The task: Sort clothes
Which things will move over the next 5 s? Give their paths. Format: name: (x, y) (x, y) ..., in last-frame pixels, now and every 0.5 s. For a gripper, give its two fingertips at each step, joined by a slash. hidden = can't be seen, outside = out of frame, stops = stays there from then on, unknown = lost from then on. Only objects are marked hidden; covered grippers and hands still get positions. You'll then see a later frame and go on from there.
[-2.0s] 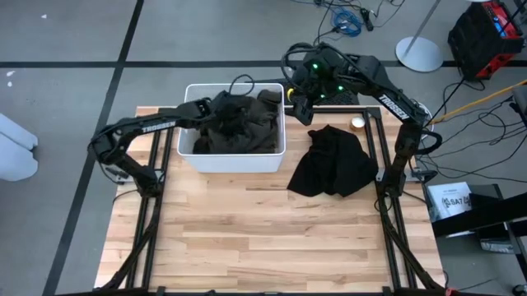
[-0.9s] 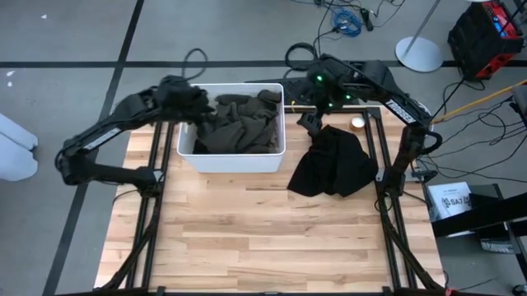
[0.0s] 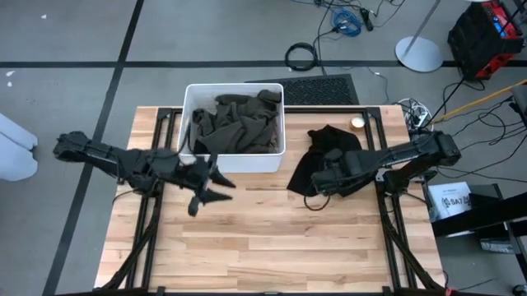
black Puma boxer shorts: (350, 169) (350, 169) (341, 171) (322, 185) (302, 211) (294, 224) (293, 229) (293, 233) (293, 237) (293, 241) (291, 244)
robot's left gripper: (235, 186)/(232, 197) (247, 194)/(246, 206) (250, 199)/(249, 210) (251, 201)/(249, 213) (254, 217)/(251, 229) (268, 212)/(266, 224) (269, 220)/(266, 232) (263, 230)/(259, 241) (270, 227)/(267, 239) (271, 226)/(268, 237) (275, 229)/(272, 241)
robot's right gripper: (332, 182)/(350, 171) (333, 174)/(349, 167) (345, 174)/(345, 174) (313, 197)/(313, 197) (297, 227)/(297, 227) (294, 233)/(294, 233) (293, 235)/(293, 235) (295, 240)/(295, 240) stops

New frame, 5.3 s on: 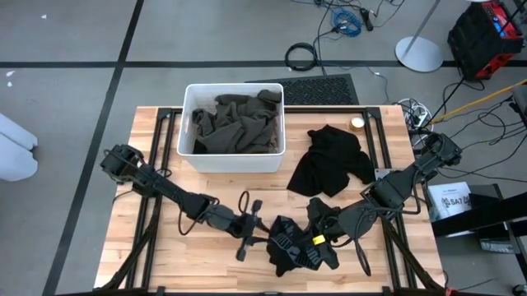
black Puma boxer shorts: (290, 246) (287, 238) (278, 228) (269, 228) (272, 228) (274, 228) (277, 228) (277, 228) (277, 227) (275, 223) (273, 219)
robot's left gripper: (277, 235)/(275, 242) (266, 228)/(266, 229) (250, 211)/(250, 211) (236, 204)/(236, 204) (235, 203)/(235, 203) (235, 203)/(235, 203) (235, 203)/(235, 203) (235, 203)/(235, 203) (235, 203)/(235, 203) (236, 203)/(236, 204) (239, 240)/(239, 241)
robot's right gripper: (294, 244)/(294, 244) (296, 242)/(296, 242) (290, 236)/(291, 224) (289, 238)/(288, 221) (309, 242)/(303, 230) (306, 236)/(298, 229) (301, 235)/(292, 229) (305, 234)/(296, 229) (300, 232)/(292, 228) (293, 229)/(293, 228) (288, 217)/(288, 217)

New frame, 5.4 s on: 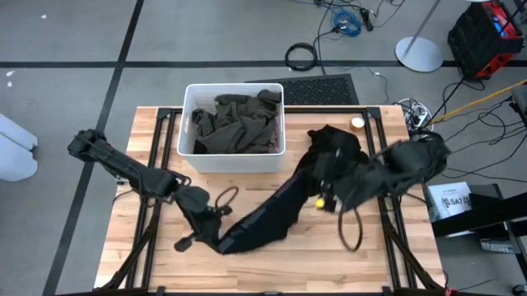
black Puma boxer shorts: (272, 216) (265, 204) (263, 204) (265, 231) (268, 226) (270, 223) (270, 223) (270, 222) (269, 221) (270, 221) (287, 222)
robot's left gripper: (220, 254)/(219, 254) (225, 189)/(225, 190) (220, 222)/(220, 222) (225, 252)/(225, 252) (232, 217)/(232, 217) (235, 204)/(235, 204) (230, 192)/(229, 201) (234, 205)/(232, 216) (227, 197)/(225, 208) (232, 201)/(229, 213) (230, 202)/(226, 215)
robot's right gripper: (305, 170)/(305, 170) (289, 137)/(289, 137) (298, 217)/(298, 217) (294, 239)/(294, 239) (305, 214)/(305, 214) (311, 215)/(311, 215) (310, 214)/(310, 214) (310, 218)/(311, 217) (301, 226)/(309, 215) (305, 227)/(312, 216) (327, 223)/(328, 222)

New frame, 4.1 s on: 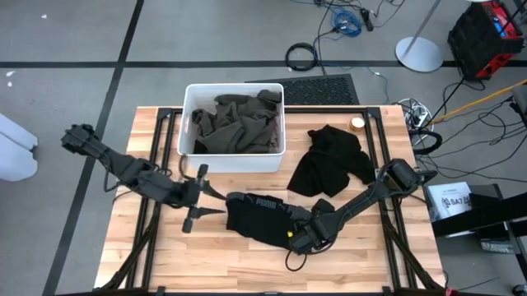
black Puma boxer shorts: (268, 220) (271, 221) (291, 222) (259, 214) (243, 211) (246, 212) (248, 213) (255, 215) (260, 218) (260, 208) (260, 186)
robot's left gripper: (228, 198)/(226, 210) (232, 201)/(229, 213) (230, 202)/(227, 215) (229, 203)/(226, 216) (229, 205)/(225, 217) (229, 205)/(225, 217) (229, 205)/(225, 217) (229, 205)/(225, 217) (229, 203)/(226, 215) (231, 183)/(231, 195) (236, 206)/(232, 218)
robot's right gripper: (302, 227)/(311, 215) (308, 227)/(313, 219) (325, 223)/(325, 222) (269, 214)/(269, 214) (244, 217)/(248, 208) (243, 226)/(245, 210) (253, 227)/(255, 217) (255, 226)/(255, 225) (266, 221)/(266, 220) (270, 225)/(270, 224) (273, 223)/(273, 222)

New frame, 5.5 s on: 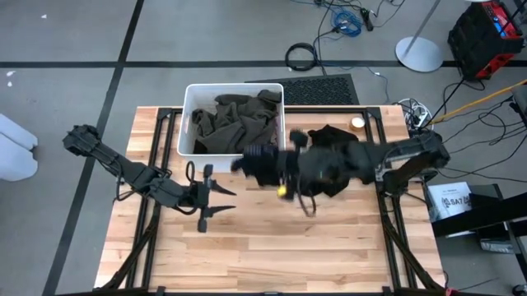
black Puma boxer shorts: (259, 165) (242, 104) (247, 113) (260, 121) (262, 122) (259, 121) (259, 121) (262, 120) stops
white plastic bin: (232, 127) (232, 127) (234, 129) (238, 132) (241, 136) (239, 138) (239, 138) (242, 136) stops
dark olive-grey garment: (238, 126) (238, 126) (240, 129) (243, 133) (245, 137) (243, 139) (243, 139) (246, 137) stops
robot's left gripper: (237, 195)/(235, 207) (236, 192)/(236, 204) (236, 185)/(236, 196) stops
robot's right gripper: (266, 168)/(266, 167) (253, 107)/(253, 106) (250, 121)/(250, 121) (269, 133)/(269, 133) (261, 135)/(263, 126) (254, 127)/(257, 108) (254, 117)/(255, 113) (253, 122)/(253, 122) (269, 123)/(269, 123) (259, 125)/(259, 124) (253, 127)/(253, 114)

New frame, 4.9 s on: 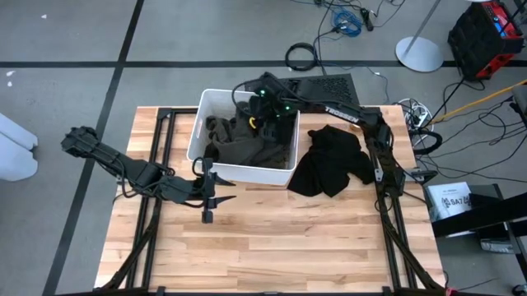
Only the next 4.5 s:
robot's right gripper: (254, 127)/(255, 116) (276, 128)/(280, 113) (315, 159)/(322, 144) (317, 188)/(324, 176) (317, 190)/(324, 178) (317, 190)/(324, 178) (317, 190)/(324, 178) (310, 189)/(314, 176) (307, 186)/(311, 172) (324, 160)/(330, 146)

